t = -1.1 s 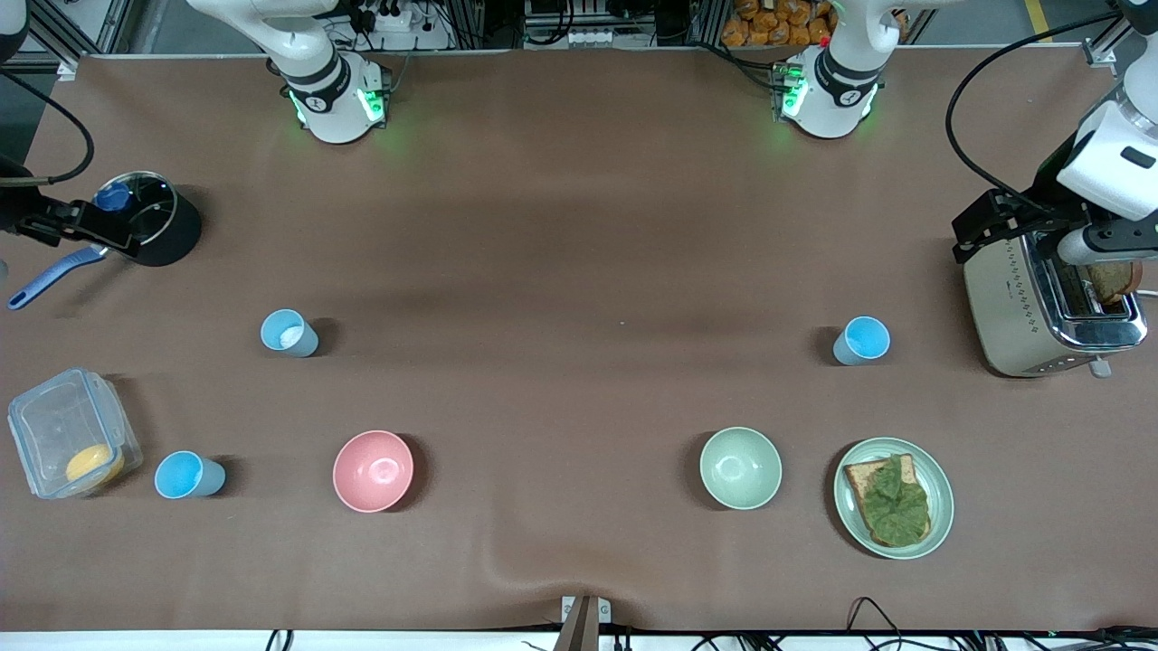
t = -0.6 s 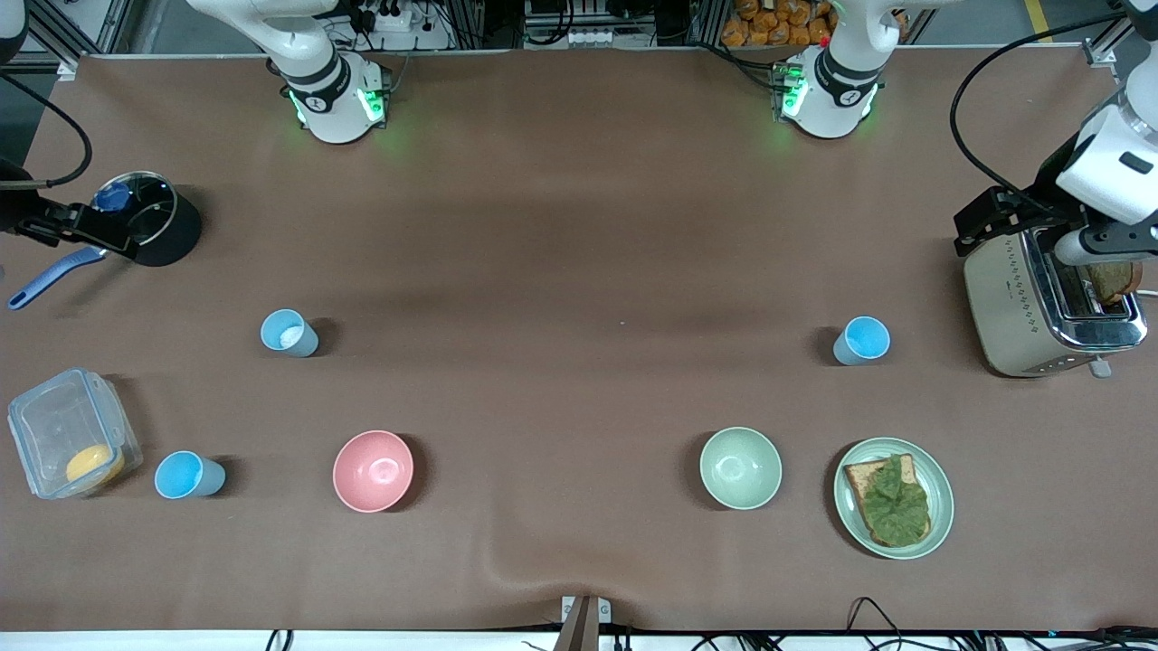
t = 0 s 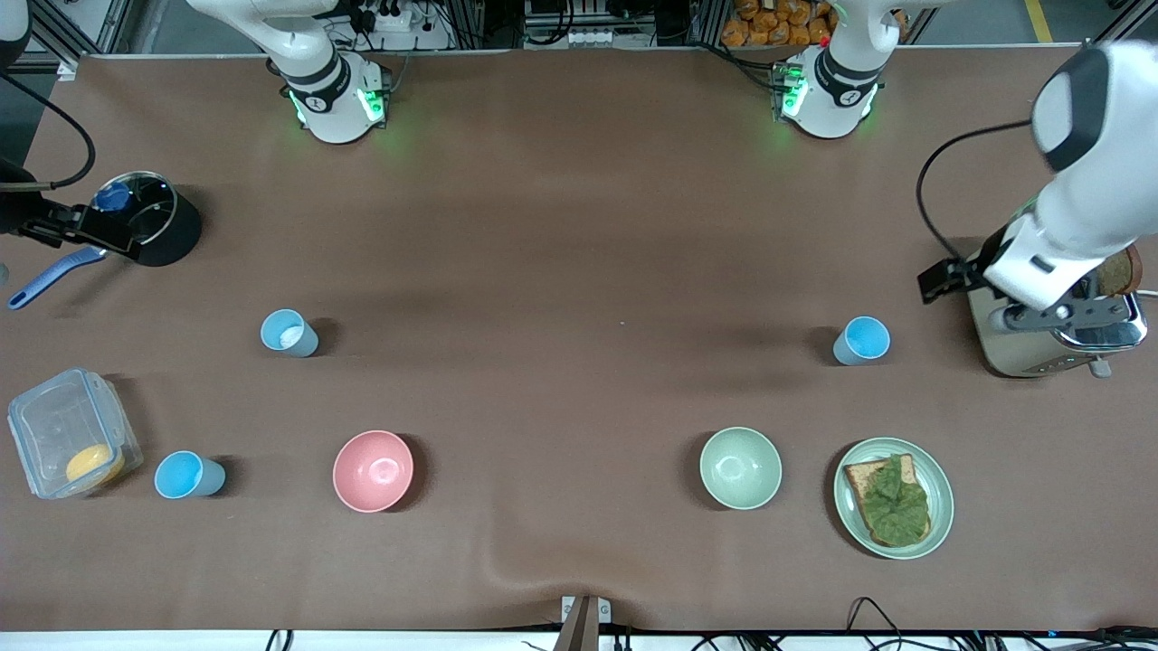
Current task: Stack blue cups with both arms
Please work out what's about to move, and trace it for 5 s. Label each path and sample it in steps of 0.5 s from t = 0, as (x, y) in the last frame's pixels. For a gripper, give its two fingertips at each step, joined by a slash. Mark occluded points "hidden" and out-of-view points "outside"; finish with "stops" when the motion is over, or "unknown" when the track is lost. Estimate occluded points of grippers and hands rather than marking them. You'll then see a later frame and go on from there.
pale blue cup: (289, 333) (289, 333) (289, 333) (289, 332) (289, 332) (289, 331) (327, 332) (423, 329) (531, 326) (565, 329) (568, 329)
bright blue cup: (861, 340) (861, 340) (861, 340) (861, 343) (859, 349) (858, 355) (860, 352) (842, 342) (757, 333) (666, 324) (630, 318)
robot's left gripper: (926, 301)/(991, 295) (896, 323)/(951, 318) (879, 335)/(929, 330) (866, 339)/(905, 336) (886, 347)/(888, 347) (889, 356)/(890, 356) (888, 349)/(890, 349) (878, 342)/(880, 341) (773, 325)/(774, 325) (683, 316)/(684, 315) (648, 312)/(649, 311)
robot's right gripper: (66, 242)/(138, 253) (87, 254)/(156, 264) (165, 316)/(224, 321) (208, 336)/(260, 338) (230, 332)/(278, 331) (256, 330)/(275, 330) (273, 329)/(275, 329) (408, 322)/(409, 322) (523, 320)/(524, 321) (552, 318)/(554, 318) (542, 321)/(566, 329)

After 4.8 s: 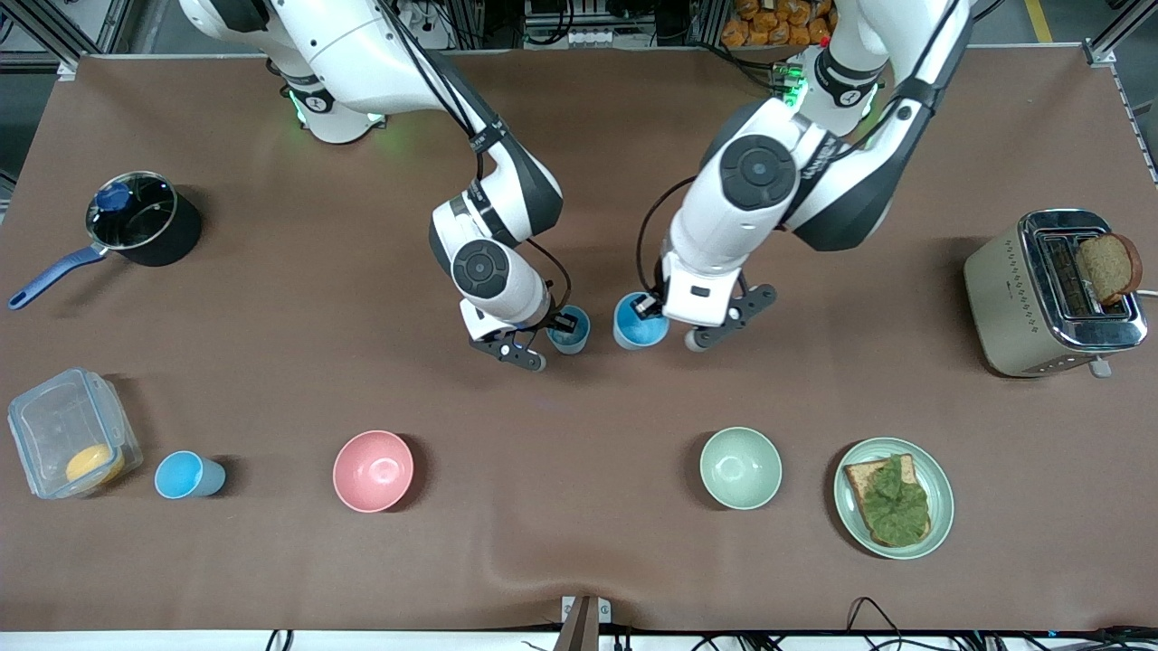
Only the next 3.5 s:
bright blue cup: (639, 320) (620, 317) (588, 322) (574, 325) stops
robot's left gripper: (656, 312)/(658, 311) (637, 309)/(638, 308) (602, 308)/(603, 307) (593, 311)/(594, 311) (586, 307)/(587, 306) (584, 332)/(612, 316) (802, 359)/(863, 333) (933, 316)/(1003, 302)
robot's right gripper: (549, 321)/(557, 324) (513, 322)/(554, 337) (402, 336)/(454, 353) (323, 340)/(379, 357) (187, 319)/(243, 334) (99, 288)/(164, 296) (77, 270)/(146, 275) (74, 259)/(144, 262)

